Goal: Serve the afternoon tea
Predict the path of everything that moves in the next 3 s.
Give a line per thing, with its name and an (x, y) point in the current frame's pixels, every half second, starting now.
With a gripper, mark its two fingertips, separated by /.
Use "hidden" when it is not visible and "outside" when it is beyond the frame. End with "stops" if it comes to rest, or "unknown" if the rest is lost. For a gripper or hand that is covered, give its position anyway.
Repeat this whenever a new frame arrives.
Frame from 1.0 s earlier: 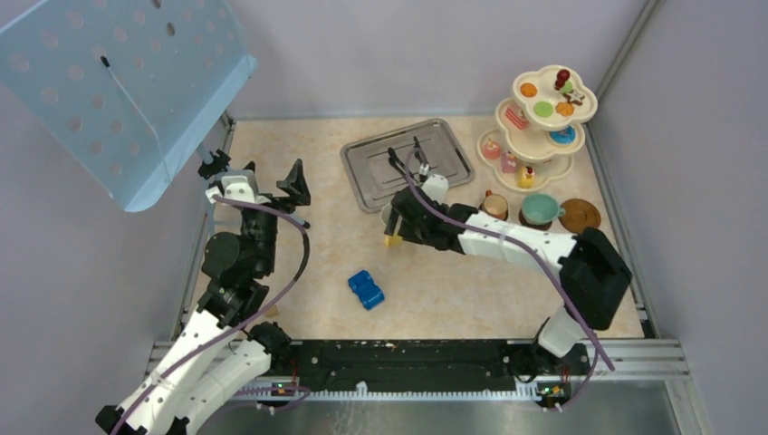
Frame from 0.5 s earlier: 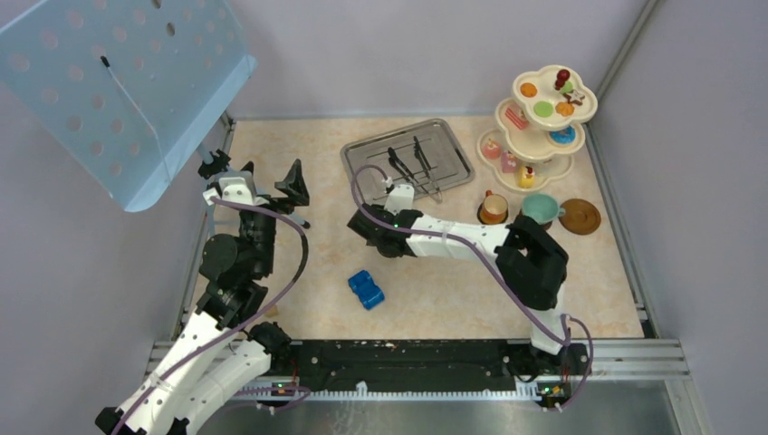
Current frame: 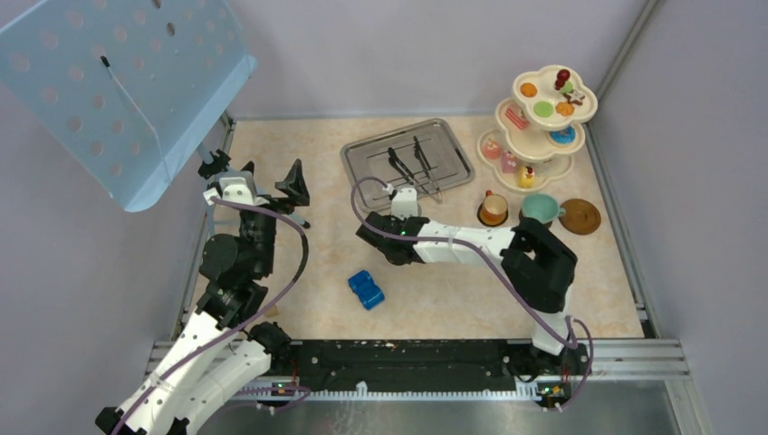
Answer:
robot's right gripper: (406, 236)/(410, 236) (518, 184)/(522, 184) (594, 222)/(597, 224) (582, 221)/(584, 223) (581, 215)/(584, 217) (578, 216)/(583, 220) (572, 195)/(602, 214)

